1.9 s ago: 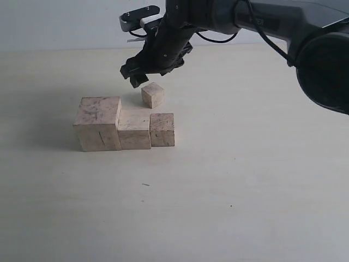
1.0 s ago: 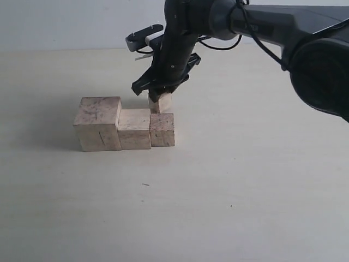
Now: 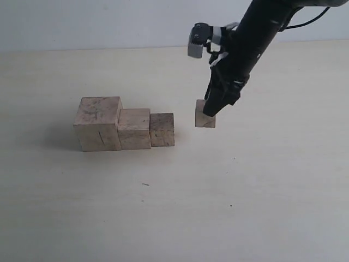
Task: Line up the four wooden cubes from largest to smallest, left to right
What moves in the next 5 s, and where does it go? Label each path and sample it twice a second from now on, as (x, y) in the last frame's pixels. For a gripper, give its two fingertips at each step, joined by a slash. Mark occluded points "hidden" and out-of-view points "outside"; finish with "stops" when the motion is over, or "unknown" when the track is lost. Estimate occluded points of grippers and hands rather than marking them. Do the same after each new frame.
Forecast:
smallest wooden cube: (206, 114) (196, 120) (191, 125) (190, 127) (190, 128) (189, 128) (186, 128) stops
robot's right gripper: (207, 114)/(208, 101) (199, 123)/(198, 107) (191, 128)/(191, 113) (191, 132)/(191, 112) (200, 113)/(206, 94) (211, 127)/(223, 110) (199, 131)/(213, 117) (196, 132)/(209, 118) (202, 125)/(216, 110) (201, 119)/(216, 105) (200, 126)/(215, 113)

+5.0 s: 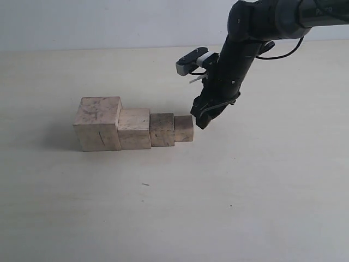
robot's right gripper: (200, 126)/(215, 113) (196, 130)/(211, 118) (218, 108)/(230, 100) (206, 72)/(206, 72) (225, 48)/(226, 48) (248, 1)/(248, 1) outside outside outside outside outside

